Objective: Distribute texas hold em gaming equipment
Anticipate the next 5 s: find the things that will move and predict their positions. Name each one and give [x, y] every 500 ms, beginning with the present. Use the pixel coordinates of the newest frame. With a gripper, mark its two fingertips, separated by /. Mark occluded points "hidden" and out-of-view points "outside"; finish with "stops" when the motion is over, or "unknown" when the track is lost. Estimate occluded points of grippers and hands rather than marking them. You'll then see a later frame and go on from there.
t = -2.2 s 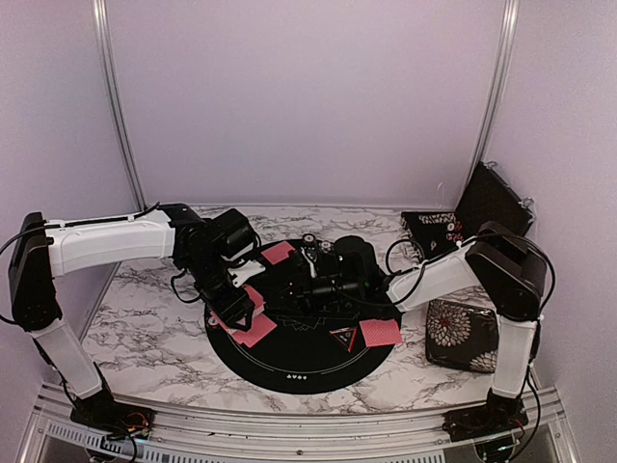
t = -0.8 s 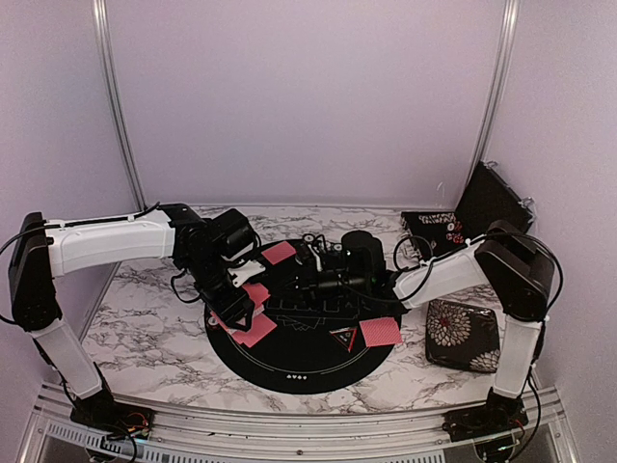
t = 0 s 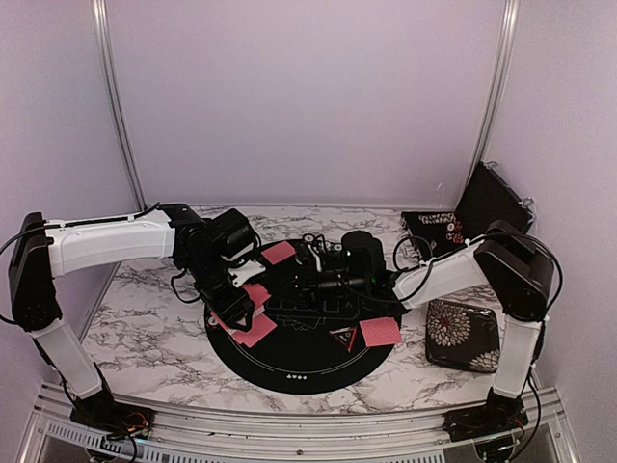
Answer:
red-backed playing card: [247, 301] [246, 302] [244, 302] [243, 303] [244, 302] [254, 297] [271, 285] [286, 271] [277, 244] [277, 250] [278, 251]
right gripper: [270, 291]/[267, 309] [268, 292]/[266, 309] [265, 293]/[265, 309] [263, 293]/[263, 309] [265, 295]/[265, 303] [274, 290]/[275, 293] [290, 279]/[291, 282] [303, 266]/[304, 269] [291, 240]/[293, 244] [287, 245]/[289, 248] [289, 246]/[290, 249]

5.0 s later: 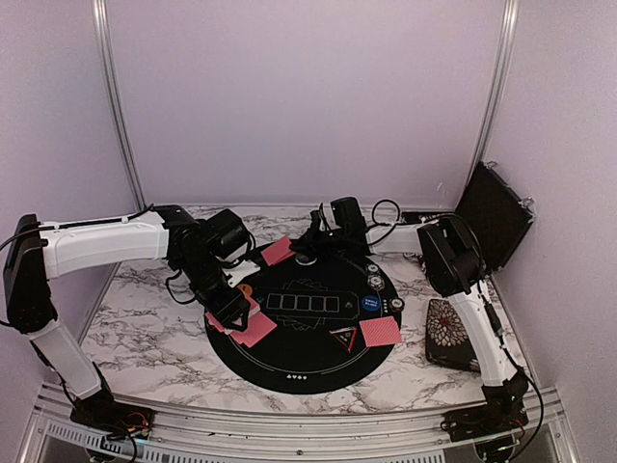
right gripper: [289, 246]/[290, 249] [289, 248]/[291, 251] [288, 247]/[292, 251] [288, 244]/[295, 249] [288, 243]/[296, 249] [278, 251]/[286, 257] [274, 256]/[283, 260] [275, 255]/[283, 259] [275, 254]/[284, 259] [277, 254]/[285, 259] [279, 249]/[288, 255]

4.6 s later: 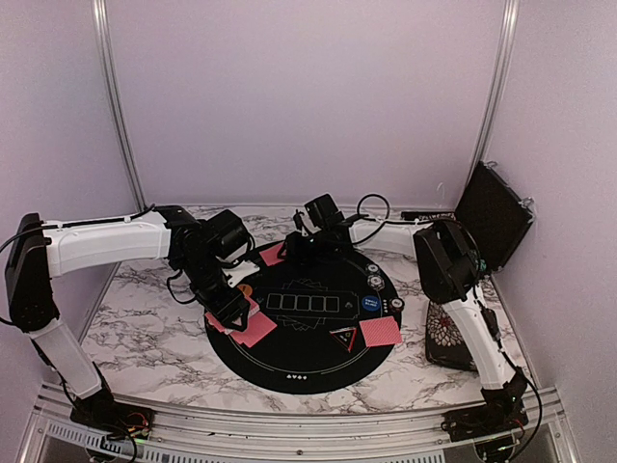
red-backed card deck: [233, 314] [234, 314] [234, 314] [240, 315] [250, 314] stops
red-backed playing card: [234, 312] [235, 312] [235, 312] [241, 312] [251, 312] stops
left gripper: [245, 331]/[235, 330] [245, 331]/[235, 330] [245, 332]/[235, 331] [251, 333]/[241, 332] [261, 332]/[251, 331] stops
right gripper: [277, 254]/[285, 259] [280, 248]/[289, 255] [282, 242]/[292, 250] [290, 255]/[299, 264] [296, 272]/[303, 285] [279, 290]/[283, 306] [273, 295]/[276, 315] [269, 297]/[273, 317] stops

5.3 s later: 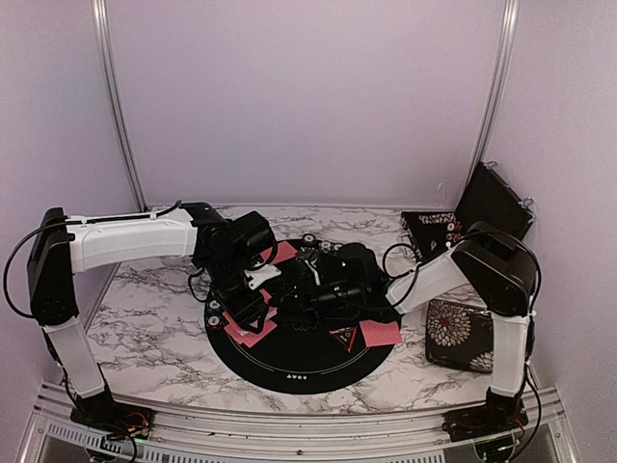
red-backed playing card: [252, 308] [254, 308] [256, 308] [256, 308] [256, 308] [256, 308] [255, 308] [255, 308] [258, 306] [268, 301] [285, 293]
right gripper: [268, 300]/[271, 318] [272, 299]/[273, 318] [275, 298]/[275, 317] [276, 298]/[275, 316] [276, 299]/[275, 316] [275, 300]/[274, 316] [275, 303]/[274, 316] [275, 304]/[274, 316] [278, 302]/[278, 309] [288, 297]/[288, 301] [305, 290]/[306, 292]

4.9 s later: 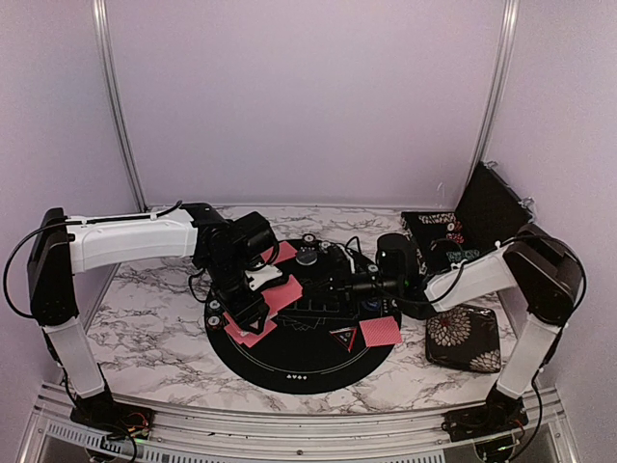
red-backed playing card: [281, 294] [297, 291] [317, 278] [334, 270] [342, 269] hidden [340, 295] [340, 295] hidden hidden [340, 295]
right gripper: [301, 290]/[302, 293] [318, 287]/[319, 290] [333, 275]/[334, 278] [345, 268]/[347, 271] [348, 273]/[350, 276] [342, 291]/[344, 294] [337, 294]/[341, 298] [330, 294]/[338, 301] [316, 298]/[322, 312] [293, 300]/[295, 319] [273, 300]/[273, 321]

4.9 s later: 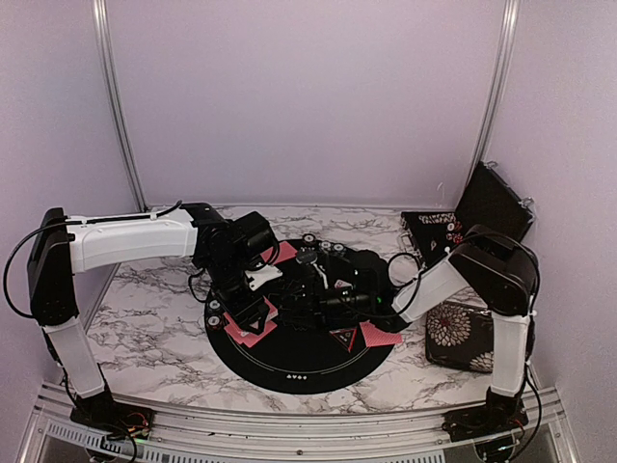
right gripper: [275, 300]/[275, 321] [268, 298]/[271, 320] [263, 298]/[268, 321] [262, 300]/[267, 321] [263, 300]/[268, 321] [267, 302]/[271, 320] [269, 302]/[272, 320] [269, 301]/[272, 320] [271, 300]/[273, 318] [275, 299]/[276, 317] [277, 298]/[277, 316]

